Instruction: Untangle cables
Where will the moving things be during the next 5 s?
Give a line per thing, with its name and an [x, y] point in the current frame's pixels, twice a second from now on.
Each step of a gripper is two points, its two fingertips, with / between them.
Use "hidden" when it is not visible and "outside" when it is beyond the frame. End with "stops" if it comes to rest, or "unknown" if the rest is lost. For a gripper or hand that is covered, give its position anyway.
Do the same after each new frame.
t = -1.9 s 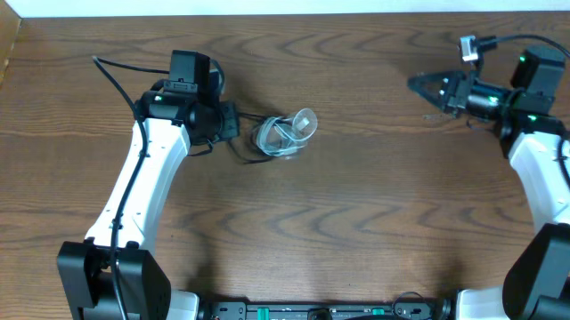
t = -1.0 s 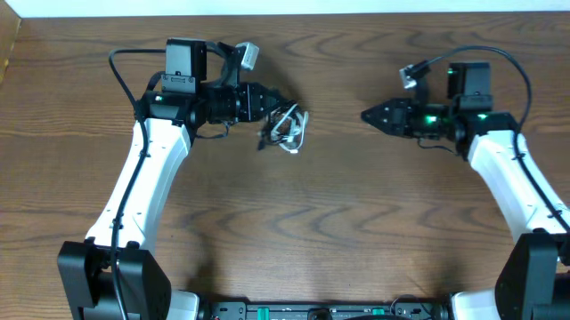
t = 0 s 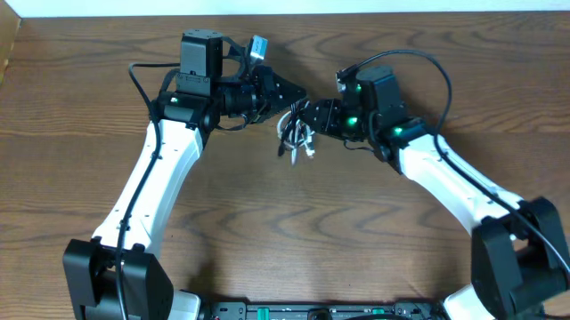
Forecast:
black cable: [290, 128] [295, 132] [303, 136] [330, 152] [340, 148] [350, 148] [362, 145] [370, 135] [369, 129] [370, 122] [369, 119]
white cable: [296, 135] [294, 140] [296, 143] [335, 157] [352, 141] [367, 132] [375, 127] [379, 120] stops
robot's left gripper: [305, 93]/[305, 92] [317, 99]/[318, 99] [318, 100]/[319, 99] [287, 127]/[296, 124] [299, 134]/[322, 132] [322, 129]/[341, 132] [339, 133]/[358, 140] [353, 133]/[364, 138] [355, 121]/[367, 124] [358, 107]/[373, 110] [360, 102]/[361, 103]
robot's right gripper: [300, 115]/[310, 119] [292, 112]/[302, 116] [298, 125]/[298, 125] [345, 130]/[345, 130] [349, 127]/[349, 127] [364, 115]/[364, 115] [362, 108]/[362, 108] [366, 101]/[366, 101] stops

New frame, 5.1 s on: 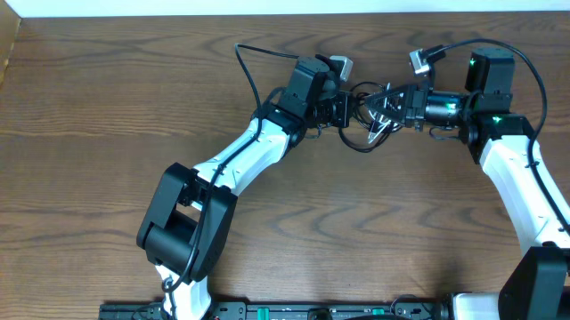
black cable: [369, 119] [352, 134] [381, 158] [337, 139] [327, 132] [324, 130] [326, 138] [336, 143] [330, 135] [331, 139] [294, 136]
white cable: [380, 119] [374, 128] [397, 154] [341, 138] [325, 134] [317, 134] [314, 136] [334, 143] [359, 155] [369, 155] [314, 141]
robot's left gripper: [358, 101]/[359, 101] [333, 114]/[335, 114] [301, 127]/[302, 127] [285, 86]/[287, 86] [301, 76]/[302, 76] [306, 66]/[308, 66] [307, 65]/[308, 64] [269, 95]/[270, 95] [192, 95]/[193, 94] [174, 118]/[175, 117] [154, 135]/[156, 135]
robot's right gripper: [366, 102]/[366, 102] [393, 122]/[393, 122] [441, 152]/[443, 153] [441, 147]/[451, 152] [378, 126]/[394, 127] [327, 135]/[339, 132] [310, 139]/[313, 139] [334, 148]/[334, 148] [377, 155]/[377, 155] [401, 144]/[401, 144] [446, 140]/[446, 140]

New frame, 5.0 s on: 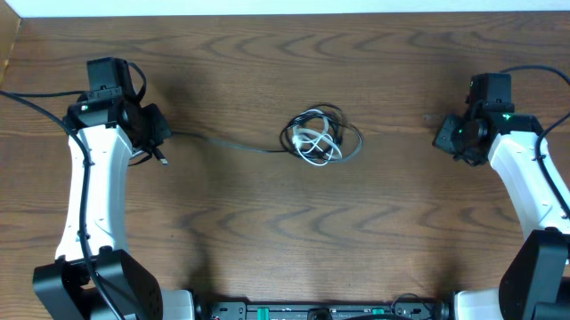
black cable: [294, 136] [301, 132] [303, 125] [298, 124] [298, 124] [321, 132] [321, 137] [321, 141] [324, 145] [338, 149] [328, 155]
white cable: [314, 141] [308, 146] [311, 143] [311, 143] [313, 144] [327, 132] [323, 134] [319, 135] [296, 105] [260, 94] [272, 144]
robot's left gripper: [154, 135]/[156, 135] [198, 130]/[219, 129] [258, 108]/[289, 117] [301, 131]/[324, 142] [311, 135]/[312, 135] [324, 97]/[325, 98] [320, 87]/[322, 87] [318, 87]/[320, 87] [252, 51]/[254, 51] [199, 44]/[201, 44] [237, 99]/[238, 99]
robot's right gripper: [446, 140]/[446, 140] [429, 132]/[431, 133] [427, 132]/[432, 134] [427, 132]/[432, 134] [418, 131]/[423, 133] [363, 116]/[371, 116] [336, 128]/[346, 131] [319, 143]/[332, 148] [345, 161]/[358, 165] [369, 159]/[381, 164] [374, 158]/[387, 162]

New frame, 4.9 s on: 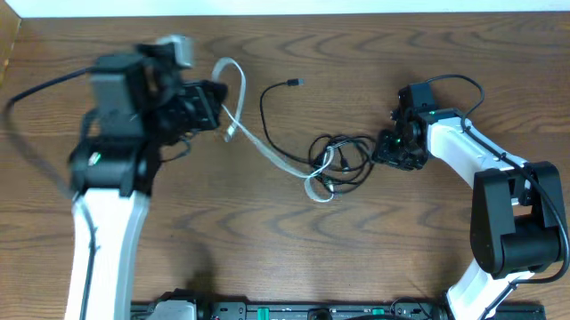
white cable: [269, 140] [283, 160] [283, 160] [284, 161] [287, 165] [291, 159] [296, 134] [288, 115] [276, 102] [274, 101] [278, 114]
robot's left gripper: [225, 88]/[226, 88] [231, 110]/[260, 106] [294, 125]/[317, 135] [322, 141]/[340, 153] [327, 156]/[331, 159] [336, 124]/[338, 125] [311, 90]/[312, 90] [254, 42]/[256, 43] [222, 47]/[224, 48] [218, 40]/[220, 42] [232, 52]/[234, 53]
robot's right gripper: [374, 158]/[387, 162] [372, 157]/[388, 162] [369, 155]/[389, 161] [369, 155]/[389, 161] [369, 155]/[389, 161] [369, 155]/[389, 161] [369, 153]/[389, 159] [367, 153]/[388, 158] [352, 150]/[374, 152] [310, 134]/[331, 120] [308, 132]/[308, 132]

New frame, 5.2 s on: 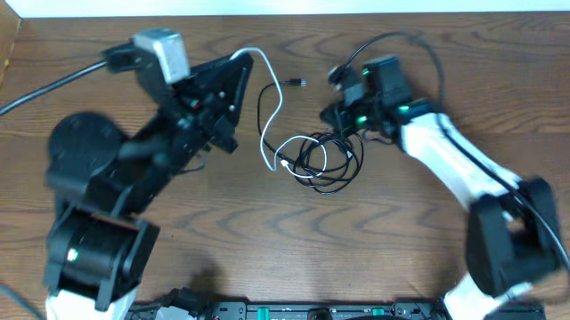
black cable: [319, 153] [319, 153] [319, 153] [324, 148] [336, 140] [343, 135] [340, 129] stops
white cable: [281, 123] [280, 112] [278, 114] [296, 112] [317, 106] [312, 116] [312, 96] [320, 123] [328, 130] [336, 130] [343, 129]
robot's left gripper: [246, 57]/[248, 58] [242, 36]/[244, 37] [227, 47]/[229, 48] [242, 79]/[244, 79] [259, 89]/[261, 89] [262, 88]/[263, 88] [261, 88]/[263, 88] [264, 91]/[265, 91] [314, 92]/[315, 92] [326, 84]/[327, 84] [333, 73]/[333, 73]
robot's right gripper: [320, 116]/[320, 116] [311, 130]/[331, 118] [292, 134]/[296, 130] [334, 102]/[334, 102] [366, 79]/[366, 79] [349, 76]/[349, 76] [360, 25]/[360, 25] [367, 67]/[367, 67] [352, 100]/[352, 100] [329, 105]/[334, 94] [322, 104]/[328, 91]

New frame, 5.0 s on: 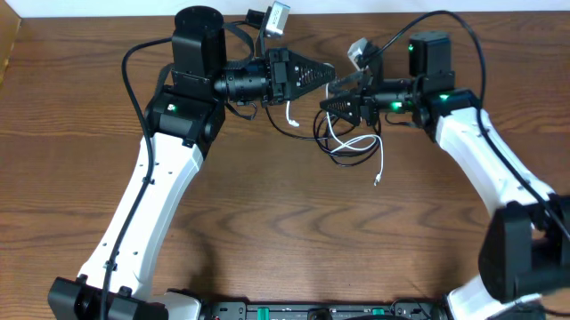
white cable: [343, 129] [342, 127] [343, 121] [380, 124] [446, 83] [510, 55] [547, 54] [548, 58] stops
robot's left gripper: [333, 73]/[333, 73] [334, 68]/[335, 68] [318, 61]/[321, 59] [278, 93]/[295, 88] [264, 98]/[284, 94] [261, 98]/[281, 94] [257, 96]/[277, 92] [254, 96]/[275, 91] [266, 101]/[288, 100] [308, 111]/[327, 114] [322, 99]/[337, 102]
robot's right gripper: [322, 104]/[328, 91] [315, 99]/[319, 92] [332, 94]/[332, 94] [392, 71]/[392, 71] [489, 4]/[489, 4] outside outside [542, 44]/outside outside/[544, 10] [455, 41]/[490, 59] [437, 70]/[469, 85]

